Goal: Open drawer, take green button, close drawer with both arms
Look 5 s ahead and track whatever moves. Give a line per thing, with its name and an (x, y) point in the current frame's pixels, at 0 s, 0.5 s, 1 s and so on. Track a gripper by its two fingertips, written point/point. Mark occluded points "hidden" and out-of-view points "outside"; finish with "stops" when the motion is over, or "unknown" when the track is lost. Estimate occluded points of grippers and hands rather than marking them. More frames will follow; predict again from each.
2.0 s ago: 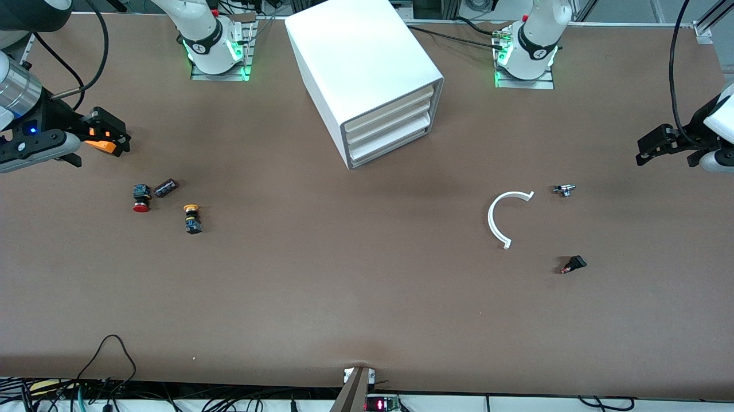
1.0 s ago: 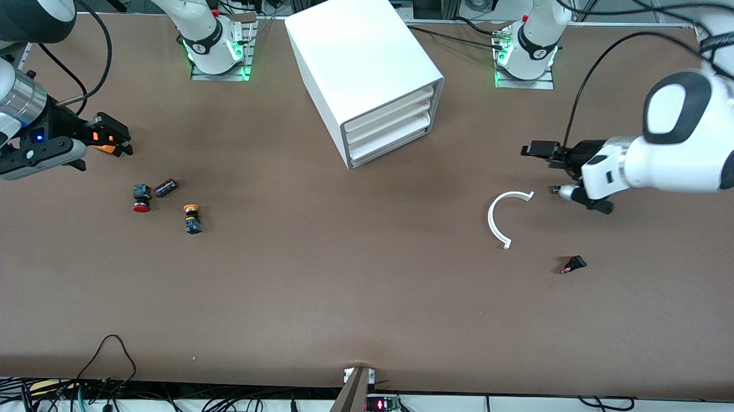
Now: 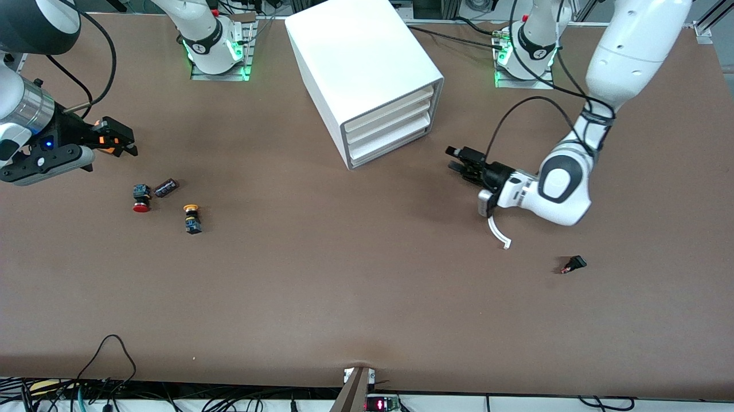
white bottom drawer: (372, 113) (372, 113) (372, 113) (372, 113) (374, 117) (380, 125) (386, 135) (391, 142) stops
green push button: hidden hidden hidden hidden (370, 134) (374, 138) (381, 146) (385, 152) hidden hidden hidden
robot's left gripper: (445, 150)/(448, 163) (413, 136)/(414, 146) (392, 129)/(393, 137) (386, 130)/(386, 132) (388, 133)/(388, 135) (398, 150)/(399, 152) (408, 162)/(409, 164) (421, 164)/(424, 171) (483, 177)/(489, 187) (536, 178)/(552, 193) (567, 173)/(596, 185)
robot's right gripper: (92, 167)/(134, 153) (95, 168)/(136, 154) (95, 168)/(136, 154) (96, 168)/(136, 154) (97, 169)/(137, 155) (115, 173)/(155, 161) (195, 180)/(234, 172) (288, 184)/(325, 184) (348, 181)/(381, 187) (377, 162)/(407, 173) (380, 156)/(407, 168)

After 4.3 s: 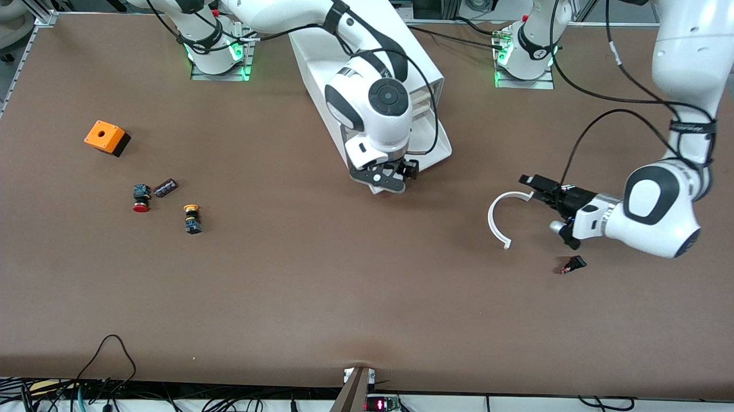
green push button: hidden hidden hidden hidden hidden hidden hidden hidden (194, 173) (188, 146) (183, 143)
robot's left gripper: (519, 179)/(531, 193) (562, 174)/(587, 189) (577, 176)/(612, 182) (603, 183)/(643, 179) (620, 164)/(668, 161) (630, 156)/(681, 155) (601, 152)/(647, 150) (532, 185)/(566, 175) (451, 191)/(480, 180) (411, 186)/(437, 175) (402, 179)/(426, 166)
robot's right gripper: (371, 170)/(402, 179) (380, 157)/(409, 169) (379, 161)/(398, 168) (381, 162)/(393, 167) (380, 164)/(393, 169) (373, 166)/(386, 171) (318, 184)/(334, 186) (217, 211)/(234, 209) (195, 192)/(209, 190) (186, 158)/(199, 158) (182, 156)/(194, 156)

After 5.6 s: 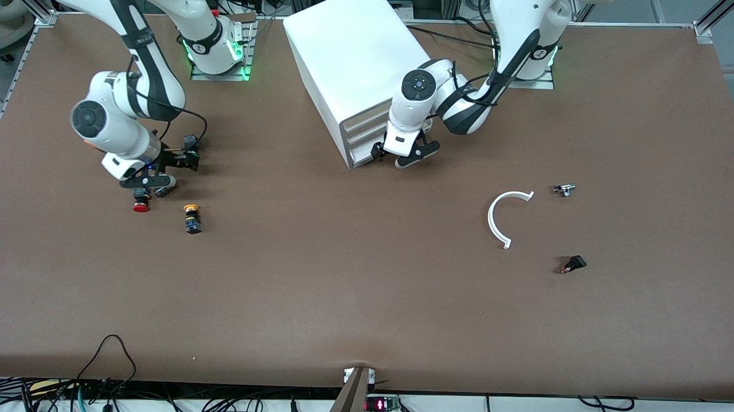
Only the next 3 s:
robot's left gripper: (380, 158)/(405, 146) (380, 158)/(404, 146) (397, 176)/(423, 165) (447, 207)/(476, 200) (505, 206)/(538, 201) (582, 174)/(622, 170) (613, 145)/(657, 143)
robot's right gripper: (165, 170)/(193, 168) (128, 192)/(165, 184) (80, 180)/(126, 164) (57, 169)/(105, 152) (60, 173)/(107, 156) (65, 178)/(111, 161) (63, 179)/(110, 164)

